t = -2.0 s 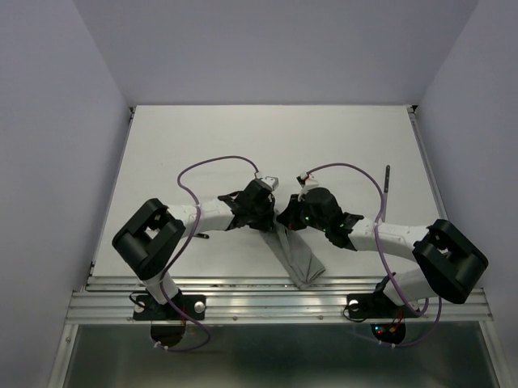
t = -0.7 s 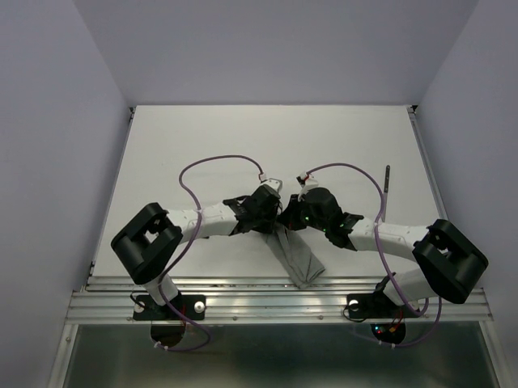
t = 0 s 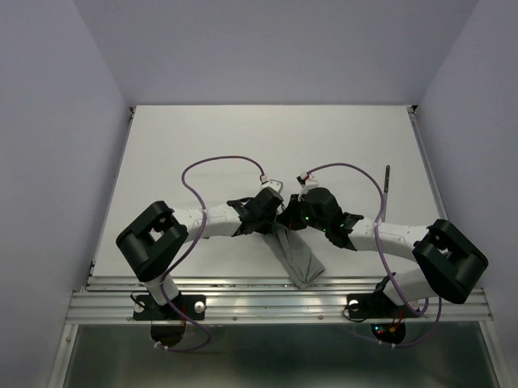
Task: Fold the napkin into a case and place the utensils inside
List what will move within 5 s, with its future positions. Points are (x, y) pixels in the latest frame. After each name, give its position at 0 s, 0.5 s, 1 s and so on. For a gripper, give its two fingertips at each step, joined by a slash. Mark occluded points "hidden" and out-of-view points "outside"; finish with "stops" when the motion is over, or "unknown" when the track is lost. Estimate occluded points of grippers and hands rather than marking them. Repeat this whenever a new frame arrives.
robot's right gripper: (277, 217)/(277, 217) (276, 221)/(276, 221) (271, 226)/(271, 226) (269, 223)/(269, 223) (271, 222)/(271, 222) (269, 217)/(275, 216) (267, 216)/(277, 214) (266, 216)/(272, 214) (268, 217)/(268, 217) (267, 226)/(267, 226) (261, 222)/(261, 222)

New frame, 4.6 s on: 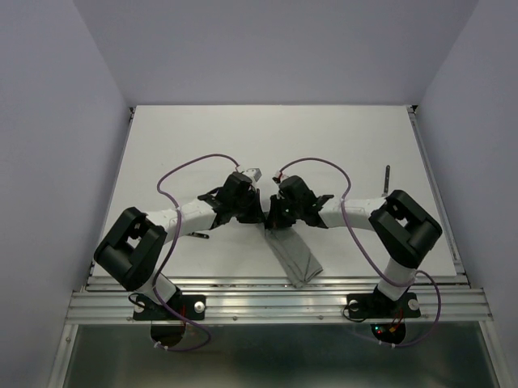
robot's right gripper: (265, 226)/(265, 226) (262, 223)/(264, 223) (265, 216)/(269, 216) (275, 218)/(275, 218) (268, 220)/(268, 220) (263, 220)/(263, 220) (269, 214)/(269, 214) (271, 220)/(271, 220) (266, 221)/(266, 221) (261, 220)/(261, 220) (273, 215)/(273, 215)

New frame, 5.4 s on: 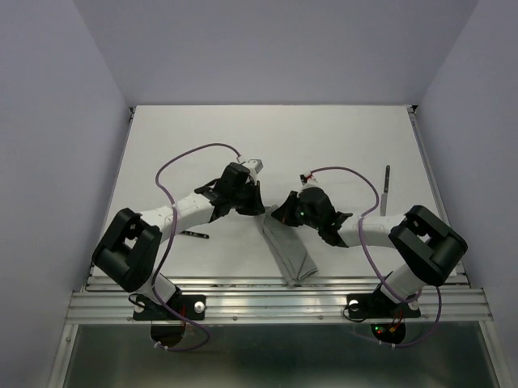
robot's right gripper: (272, 212)/(272, 212) (280, 209)/(280, 209) (281, 210)/(281, 210) (276, 211)/(276, 211) (269, 215)/(269, 215) (265, 213)/(265, 213) (266, 210)/(266, 210) (270, 204)/(270, 204) (279, 208)/(279, 208) (278, 217)/(278, 217) (270, 222)/(270, 222)

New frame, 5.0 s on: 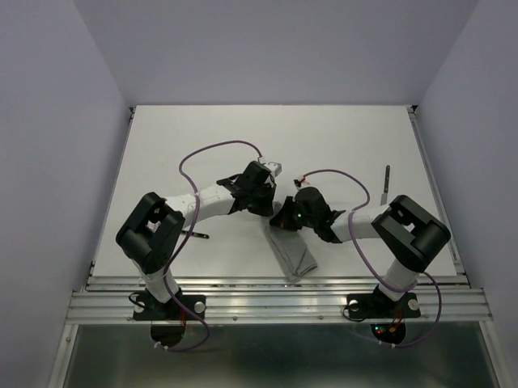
robot's left gripper: (272, 213)/(272, 213) (270, 214)/(270, 214) (261, 205)/(273, 208) (263, 212)/(269, 214) (264, 215)/(267, 216) (264, 218)/(264, 218) (267, 218)/(267, 218) (264, 217)/(264, 217) (272, 215)/(272, 215) (275, 207)/(284, 209) (263, 192)/(273, 192)
robot's right gripper: (270, 222)/(270, 222) (270, 221)/(270, 221) (271, 221)/(271, 221) (271, 220)/(271, 220) (271, 220)/(271, 220) (270, 218)/(270, 218) (266, 223)/(266, 223) (261, 222)/(261, 222) (281, 209)/(285, 209) (305, 223)/(308, 223) (293, 246)/(293, 246)

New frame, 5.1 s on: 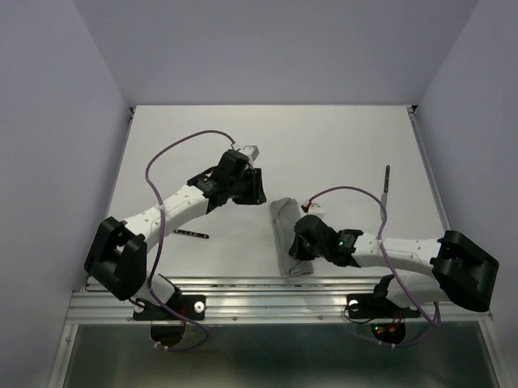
grey cloth napkin: (291, 238) (284, 234) (283, 234) (288, 233) (293, 221) stops
robot's left gripper: (257, 200)/(266, 201) (261, 232)/(261, 232) (265, 248)/(265, 248) (277, 249)/(277, 249) (284, 237)/(284, 237) (281, 249)/(281, 249) (289, 250)/(289, 250) stops
robot's right gripper: (290, 251)/(290, 251) (279, 239)/(279, 239) (304, 247)/(304, 247) (305, 251)/(305, 251) (310, 226)/(311, 226) (300, 233)/(306, 232) (293, 248)/(299, 246) (294, 251)/(301, 249) (297, 249)/(303, 248) (301, 246)/(301, 246) (297, 244)/(297, 244)

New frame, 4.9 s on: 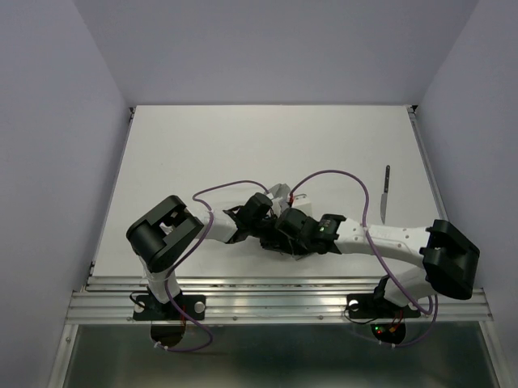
robot's left gripper: (292, 251)/(292, 251) (292, 251)/(292, 251) (291, 249)/(291, 249) (280, 240)/(280, 240) (251, 217)/(251, 217) (253, 222)/(253, 222) (255, 219)/(255, 219) (255, 219)/(255, 219) (253, 214)/(253, 214) (246, 214)/(246, 214) (245, 215)/(245, 215)
robot's right gripper: (298, 245)/(298, 245) (293, 244)/(293, 244) (295, 251)/(295, 251) (289, 244)/(293, 243) (284, 236)/(292, 234) (297, 248)/(300, 247) (300, 226)/(300, 226) (299, 242)/(299, 242) (280, 229)/(291, 225) (280, 239)/(293, 233) (275, 233)/(288, 228)

